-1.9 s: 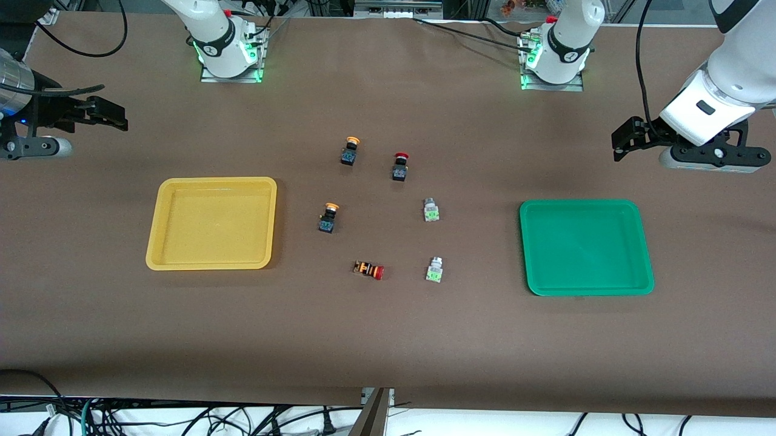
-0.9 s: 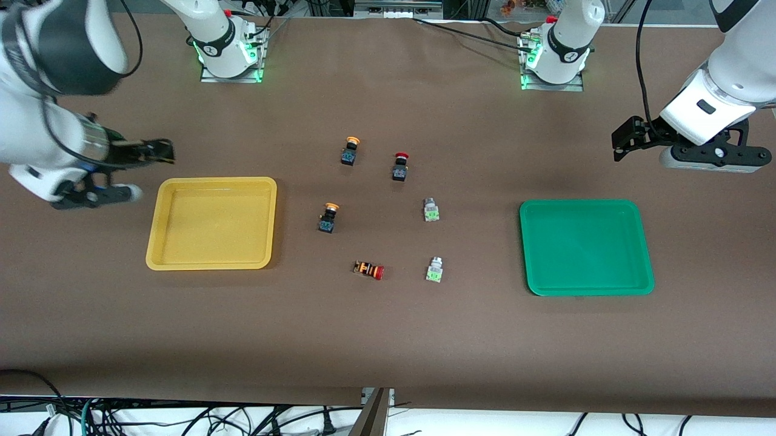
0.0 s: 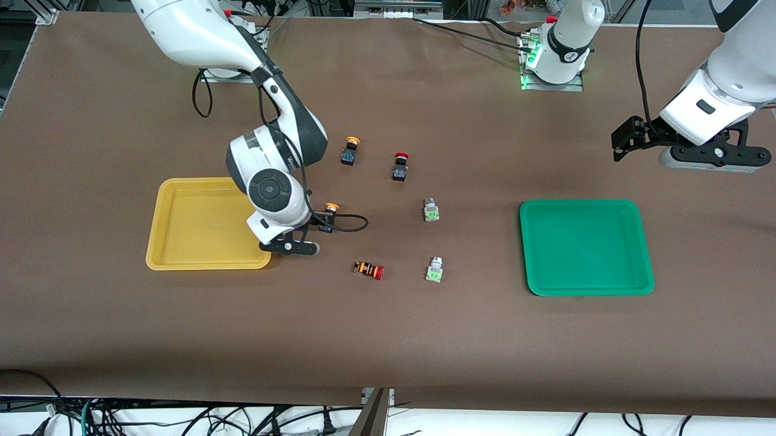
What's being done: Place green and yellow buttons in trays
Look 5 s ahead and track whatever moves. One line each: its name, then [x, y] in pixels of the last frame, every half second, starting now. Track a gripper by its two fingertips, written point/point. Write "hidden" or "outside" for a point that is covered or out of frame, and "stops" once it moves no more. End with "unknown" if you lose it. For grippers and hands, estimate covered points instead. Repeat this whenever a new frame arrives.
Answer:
yellow-capped button: [329, 218] [329, 218] [329, 218] [326, 217] [255, 222] hidden hidden hidden hidden hidden [192, 218]
robot's left gripper: [617, 157]/[666, 160] [617, 157]/[666, 160] [617, 157]/[666, 160] [608, 156]/[657, 161] [584, 167]/[630, 173] [488, 197]/[526, 201] [420, 205]/[452, 208] [413, 208]/[443, 211] [426, 211]/[440, 212] [506, 229]/[521, 231] [561, 248]/[576, 251]
robot's right gripper: [287, 220]/[321, 223] [306, 223]/[337, 229] [314, 222]/[343, 227] [320, 224]/[333, 226] [254, 229]/[269, 228] [195, 224]/[210, 223] [181, 223]/[199, 222] [200, 219]/[233, 215] [273, 199]/[305, 199] [320, 167]/[350, 171] [328, 156]/[357, 160]

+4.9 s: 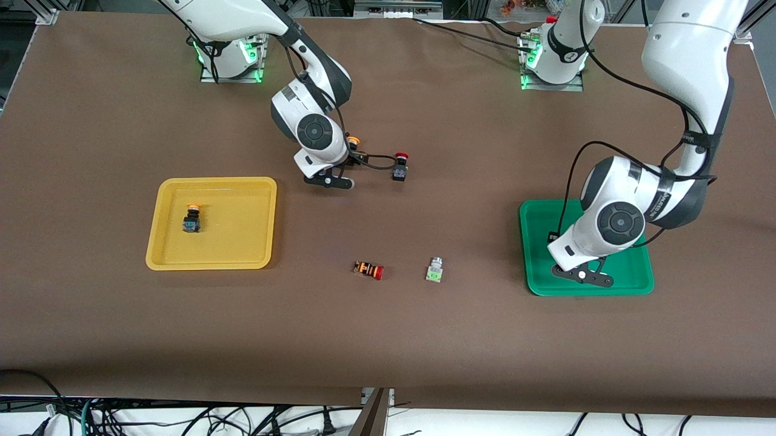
yellow-capped button: [349, 150] [349, 150] [352, 150] [298, 178] [260, 198] [246, 208] [241, 212] stops
green and white button: [434, 269] [434, 269] [434, 269] [434, 269] [434, 269] hidden hidden hidden hidden hidden [603, 262]
robot's left gripper: [561, 246]/[577, 249] [551, 248]/[570, 253] [541, 255]/[577, 265] [490, 257]/[525, 271] [435, 270]/[467, 284] [416, 267]/[447, 278] [424, 270]/[443, 277] [466, 275]/[481, 280] [574, 272]/[589, 280] [595, 265]/[608, 272] [590, 252]/[624, 270]
robot's right gripper: [328, 158]/[357, 162] [336, 155]/[357, 158] [343, 155]/[355, 157] [308, 175]/[322, 177] [236, 211]/[251, 211] [230, 217]/[246, 216] [213, 226]/[246, 221] [144, 193]/[185, 189] [105, 140]/[152, 137] [67, 131]/[119, 130] [60, 130]/[112, 127]

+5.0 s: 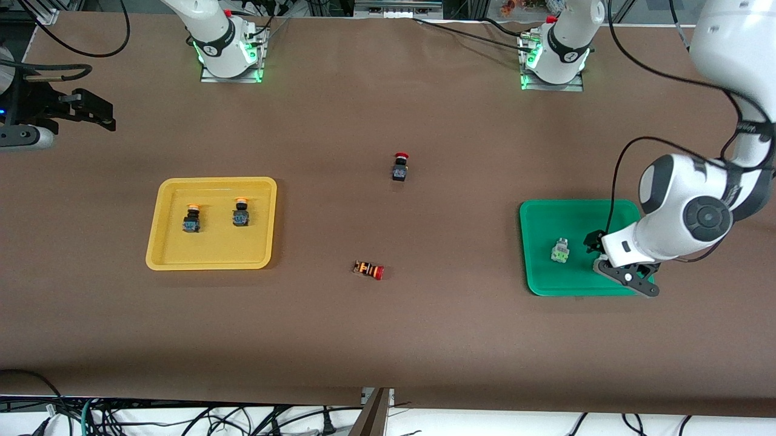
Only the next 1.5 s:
robot's left gripper: [591, 251]/[624, 268] [608, 207]/[654, 221] [629, 179]/[679, 187] [621, 169]/[670, 173]

